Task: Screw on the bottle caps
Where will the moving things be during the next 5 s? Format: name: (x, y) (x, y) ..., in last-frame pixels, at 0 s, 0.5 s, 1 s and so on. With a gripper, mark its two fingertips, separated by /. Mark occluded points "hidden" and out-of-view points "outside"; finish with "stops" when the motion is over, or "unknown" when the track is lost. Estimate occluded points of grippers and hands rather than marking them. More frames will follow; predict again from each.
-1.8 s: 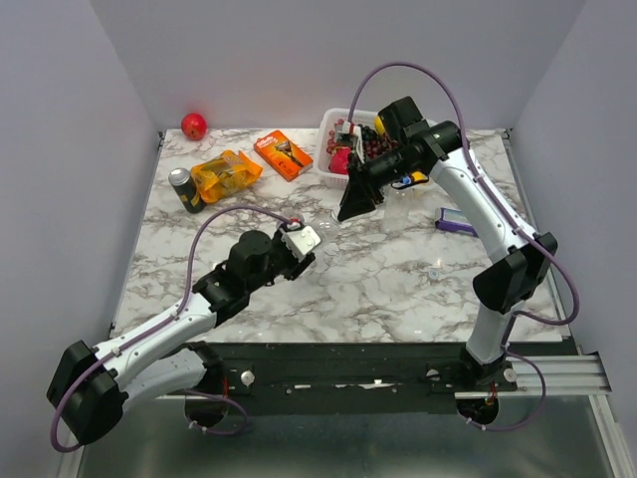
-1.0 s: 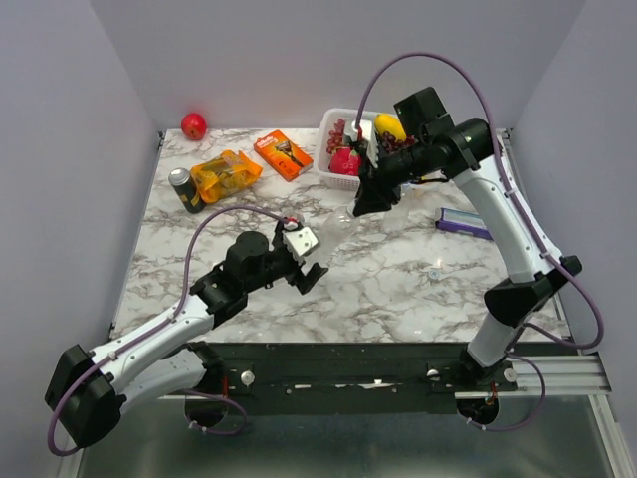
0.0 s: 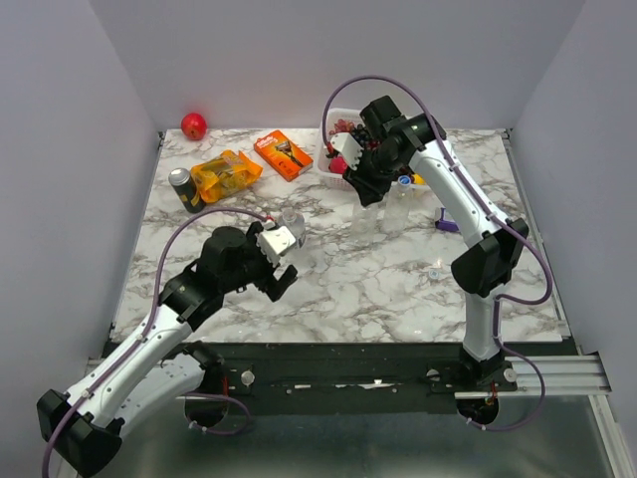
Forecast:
robot's left gripper: (276, 249)/(297, 277) (263, 242)/(287, 267) (256, 246)/(279, 271) (201, 219)/(238, 232) (196, 233)/(232, 243) (218, 234)/(249, 247) (272, 244)/(290, 269) (293, 234)/(308, 262) (301, 236)/(312, 264) (308, 242)/(316, 265) (304, 239)/(312, 260)
robot's right gripper: (363, 203)/(366, 195) (361, 202)/(365, 194) (359, 208)/(368, 187) (316, 214)/(323, 185) (279, 226)/(283, 197) (279, 220)/(280, 215) (289, 209)/(288, 198) (293, 214)/(290, 205) (290, 214)/(288, 205) (291, 215)/(289, 206) (346, 205)/(361, 171)

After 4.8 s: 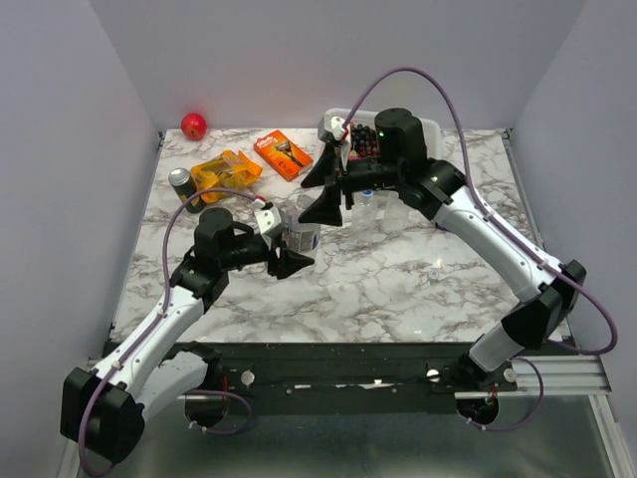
clear labelled bottle: (302, 230) (299, 233) (300, 234) (302, 235) (313, 248) (329, 260) (328, 259) (330, 263) (333, 280) (334, 283) (334, 285)
small white bottle cap: (434, 274) (434, 274) hidden hidden hidden hidden hidden hidden (406, 245) (354, 267) (351, 262)
robot's left gripper: (308, 240)/(315, 260) (300, 242)/(308, 262) (299, 245)/(307, 265) (298, 244)/(307, 263) (313, 259)/(318, 280) (323, 267)/(327, 288) (321, 268)/(325, 289) (321, 266)/(325, 287) (334, 281)/(337, 304) (337, 281)/(340, 303) (337, 288)/(339, 309)
robot's right gripper: (300, 216)/(302, 185) (413, 249)/(428, 227) (431, 277)/(441, 255) (436, 273)/(440, 260) (438, 253)/(440, 248) (433, 267)/(442, 250) (436, 268)/(444, 254) (439, 266)/(443, 259) (401, 250)/(401, 238) (359, 273)/(356, 261) (355, 267)/(352, 255)

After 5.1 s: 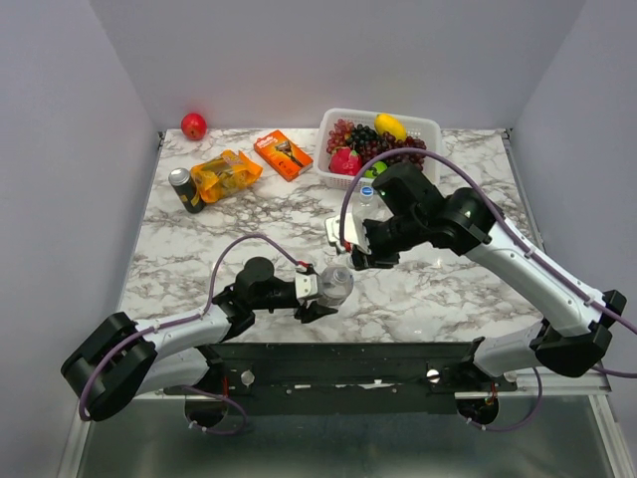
clear labelled bottle: (334, 286) (334, 288) (332, 290) (331, 292) (327, 292) (327, 289) (325, 284) (325, 283) (322, 278) (318, 274) (318, 268)
small white bottle cap: (350, 261) hidden hidden hidden hidden hidden hidden (334, 267) hidden hidden (323, 242)
robot's left gripper: (336, 288)/(339, 310) (335, 291)/(337, 312) (334, 293)/(336, 315) (330, 297)/(333, 318) (328, 295)/(331, 316) (326, 291)/(331, 312) (329, 285)/(333, 307) (329, 286)/(333, 307) (329, 279)/(335, 299) (325, 276)/(331, 295) (323, 273)/(330, 292)
robot's right gripper: (355, 267)/(353, 254) (354, 275)/(350, 263) (349, 282)/(344, 271) (346, 281)/(341, 270) (342, 281)/(338, 269) (341, 279)/(337, 265) (347, 282)/(341, 255) (346, 279)/(338, 237) (342, 287)/(326, 248) (343, 281)/(328, 242) (351, 273)/(344, 234)

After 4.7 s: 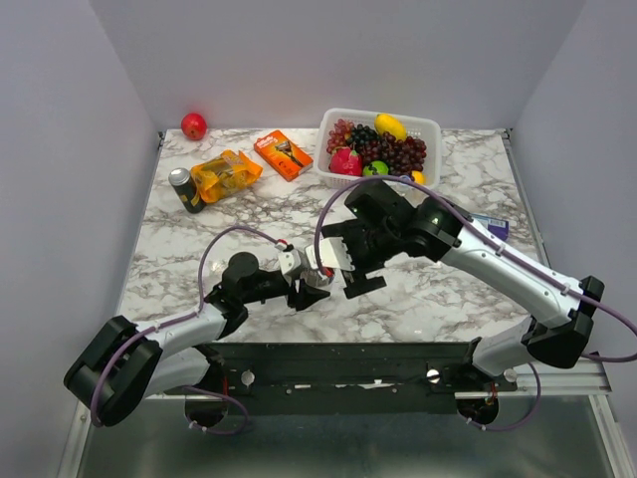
clear labelled bottle: (317, 271) (318, 267) (317, 266) (312, 258) (311, 253) (315, 258) (314, 255) (316, 248) (320, 247) stops
robot's left gripper: (324, 273)/(331, 292) (324, 274)/(330, 293) (325, 271)/(331, 290) (313, 259)/(321, 276) (318, 265)/(325, 283) (324, 265)/(330, 284) (320, 261)/(327, 279) (311, 244)/(320, 261) (323, 256)/(329, 275) stops
robot's right gripper: (351, 285)/(337, 247) (334, 261)/(328, 220) (332, 278)/(316, 238) (343, 276)/(330, 237) (332, 253)/(331, 211) (325, 270)/(314, 228) (328, 267)/(319, 227) (359, 283)/(355, 244) (331, 256)/(323, 214) (331, 264)/(321, 222) (330, 259)/(325, 218)

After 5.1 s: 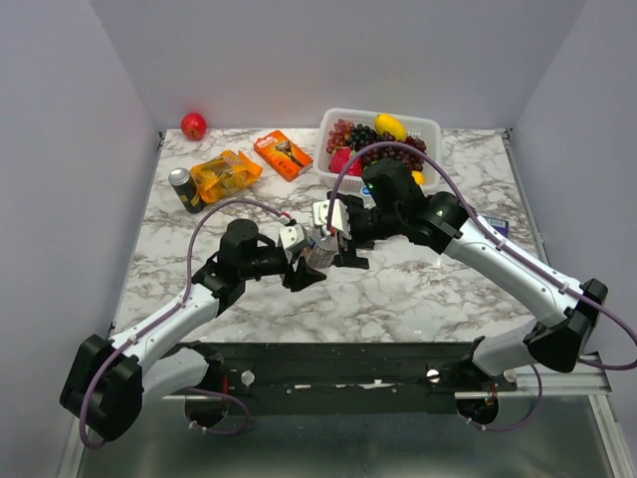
clear labelled bottle: (320, 248) (321, 254) (326, 261) (328, 265) (329, 266) (329, 264) (329, 261) (328, 258) (328, 257) (329, 256) (336, 259)
robot's left gripper: (320, 256)/(327, 275) (319, 257)/(325, 277) (318, 267)/(321, 288) (321, 267)/(323, 289) (323, 267)/(324, 289) (313, 257)/(321, 277) (302, 251)/(313, 270) (320, 259)/(328, 280) (325, 262)/(332, 283) (325, 261)/(333, 282) (321, 257)/(332, 291)
robot's right gripper: (333, 261)/(328, 221) (352, 239)/(355, 201) (358, 258)/(344, 230) (356, 267)/(341, 245) (351, 266)/(341, 251) (335, 248)/(333, 236) (329, 236)/(334, 231) (351, 253)/(344, 221) (342, 250)/(337, 232) (336, 246)/(334, 234) (344, 247)/(342, 235)

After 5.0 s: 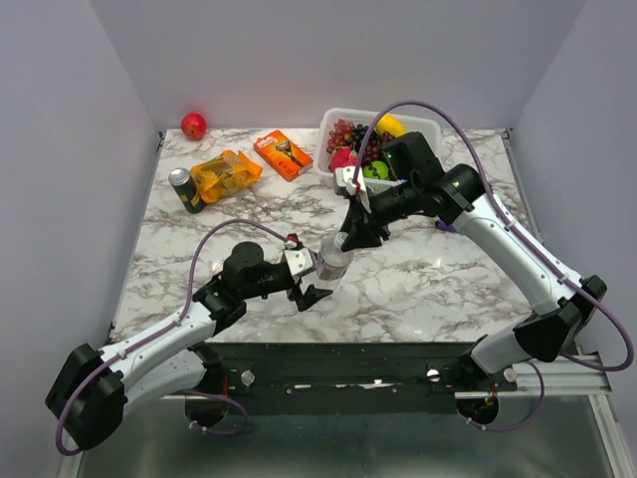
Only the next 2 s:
clear labelled bottle: (333, 260) (376, 247) (382, 244) stops
robot's left gripper: (321, 257)/(333, 290) (315, 270)/(323, 304) (311, 271)/(321, 303) (311, 272)/(321, 304) (311, 265)/(322, 297)
robot's right gripper: (342, 246)/(340, 235) (378, 239)/(379, 228) (382, 236)/(384, 227) (380, 240)/(384, 223) (380, 235)/(390, 204)

